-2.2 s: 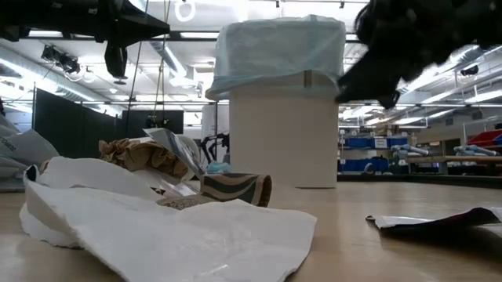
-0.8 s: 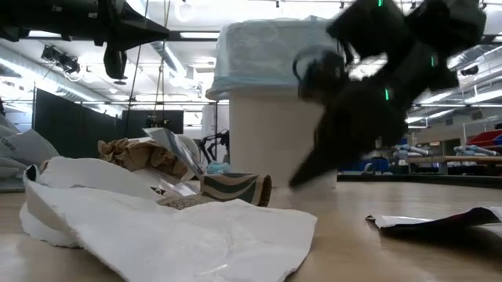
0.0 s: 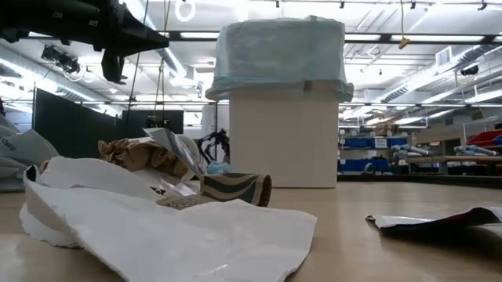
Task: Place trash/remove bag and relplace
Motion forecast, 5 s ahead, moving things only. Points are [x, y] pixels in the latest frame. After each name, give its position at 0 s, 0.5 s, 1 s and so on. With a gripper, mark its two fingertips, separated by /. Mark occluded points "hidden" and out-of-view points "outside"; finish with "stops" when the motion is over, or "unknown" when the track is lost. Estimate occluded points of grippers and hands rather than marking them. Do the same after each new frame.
black and white wrapper: [443, 222] [443, 222] [443, 222] [440, 221] [422, 217] [405, 213] [387, 208] [371, 199] [360, 183] [327, 96] [295, 5]
robot's left gripper: [167, 42]/[167, 41] [167, 43]/[167, 43] [167, 44]/[167, 43] [167, 44]/[167, 43] [167, 43]/[167, 43] [166, 49]/[166, 48] [166, 49]/[166, 48] [166, 50]/[166, 49] [163, 60]/[163, 59] stops
robot's right gripper: outside [292, 3]/[294, 7] outside [402, 38]/[367, 85] outside/[479, 251] outside [349, 185]/[349, 185] [340, 117]/[329, 129] [368, 254]/[358, 235] [343, 175]/[343, 175] outside

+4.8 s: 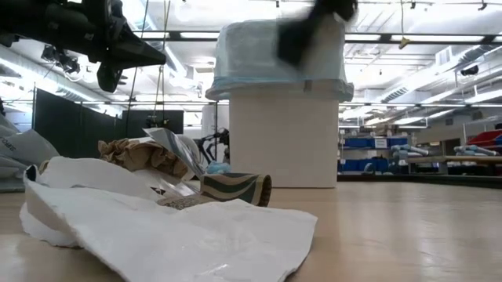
blue and silver foil wrapper: [179, 159] [179, 159] [179, 159] [179, 159] [179, 159] [180, 162] [184, 170] [196, 189] [210, 155] [254, 158] [275, 183]
crumpled brown paper: [146, 158] [146, 158] [146, 158] [146, 158] [146, 158] [147, 160] [151, 165] [149, 167] [147, 153] [163, 175] [163, 175]
large white paper bag: [166, 226] [166, 226] [166, 226] [166, 226] [166, 226] [166, 226] [166, 226] [144, 229] stops
robot's right gripper: [296, 25]/[296, 25] outside outside outside [218, 18]/[212, 45] [181, 132]/[184, 146] [192, 163]/[198, 172] [221, 185]/[221, 185] [225, 120]/[225, 120] outside [272, 4]/[274, 13]

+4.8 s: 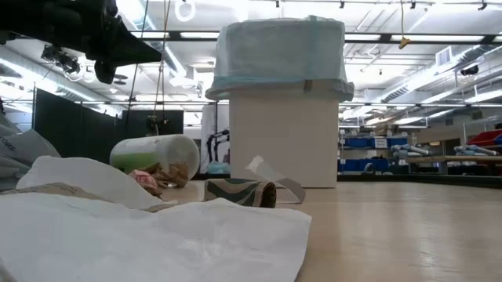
blue and silver foil wrapper: [275, 183] [275, 183] [275, 183] [275, 184] [283, 192] [284, 166] [236, 46] [263, 2] hidden hidden hidden
robot's left gripper: [159, 56]/[159, 56] [158, 57]/[158, 56] [158, 59]/[158, 58] [157, 61]/[157, 60] [156, 64]/[156, 63] [156, 64]/[156, 64] [157, 62]/[157, 61] [157, 62]/[157, 61] [157, 62]/[157, 62] [157, 62]/[157, 61] [155, 67]/[155, 67]
robot's right gripper: outside [263, 80]/[266, 95] [269, 175]/[274, 175] [260, 160]/[267, 158] [259, 179]/[260, 181] [272, 167]/[272, 167] outside outside outside [331, 33]/[329, 44] [241, 123]/[246, 133]

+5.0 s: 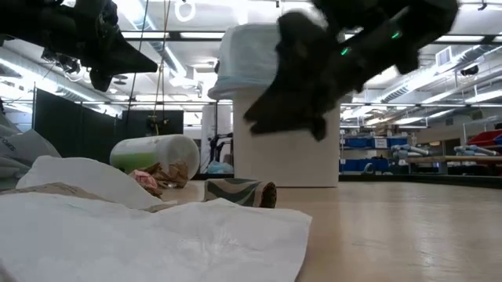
crumpled brown paper: [163, 175] [163, 175] [160, 171] [154, 140] [152, 102] hidden hidden hidden hidden hidden hidden
robot's left gripper: [155, 67]/[155, 67] [155, 69]/[155, 69] [154, 70]/[154, 70] [154, 72]/[154, 72] [153, 73]/[153, 72] [154, 71]/[154, 71] [156, 74]/[156, 73] [160, 112]/[158, 109] [188, 62]/[187, 51] outside outside
robot's right gripper: [241, 123]/[246, 133] [166, 134]/[184, 145] [158, 159]/[179, 168] [174, 180]/[175, 180] [175, 75]/[175, 75] outside [275, 11]/[286, 15] outside outside/[305, 7] [225, 102]/[230, 112] [155, 142]/[171, 144]

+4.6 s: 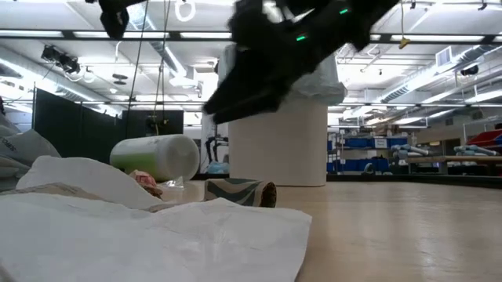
clear plastic film: hidden hidden hidden hidden hidden [157, 186] [157, 186] [157, 186] [157, 186] [157, 184] [161, 153]
robot's right gripper: [199, 113]/[208, 122] [157, 146]/[173, 148] [167, 160]/[183, 160] [182, 192]/[193, 191] [169, 146]/[169, 146] [240, 9]/[240, 9] [189, 35]/[194, 44] [114, 124]/[134, 135] [144, 178]/[167, 182] [155, 190]/[165, 189] [154, 158]/[154, 158]

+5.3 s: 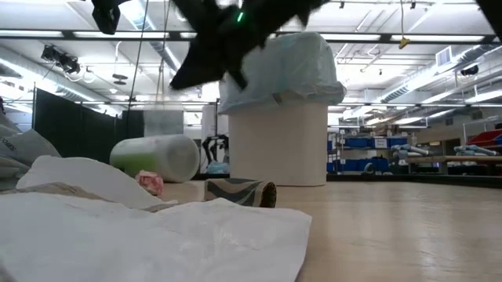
crumpled red and brown wrapper: [147, 184] [147, 184] [147, 184] [147, 184] [147, 184] [147, 184] [153, 184] [165, 173] hidden [273, 31] [263, 35]
robot's left gripper: outside outside outside [151, 3]/outside [151, 5]/outside [149, 16]/[147, 5] [148, 20]/[146, 10] [147, 27]/[146, 18] [148, 30]/[148, 22] stops
robot's right gripper: [171, 87]/[171, 87] [249, 8]/[249, 8] [273, 32]/[274, 32] outside [234, 79]/[233, 90] [148, 110]/[152, 120] [87, 186]/[104, 189] [147, 191]/[148, 191] outside [268, 28]/[270, 28] [264, 32]/[277, 33]

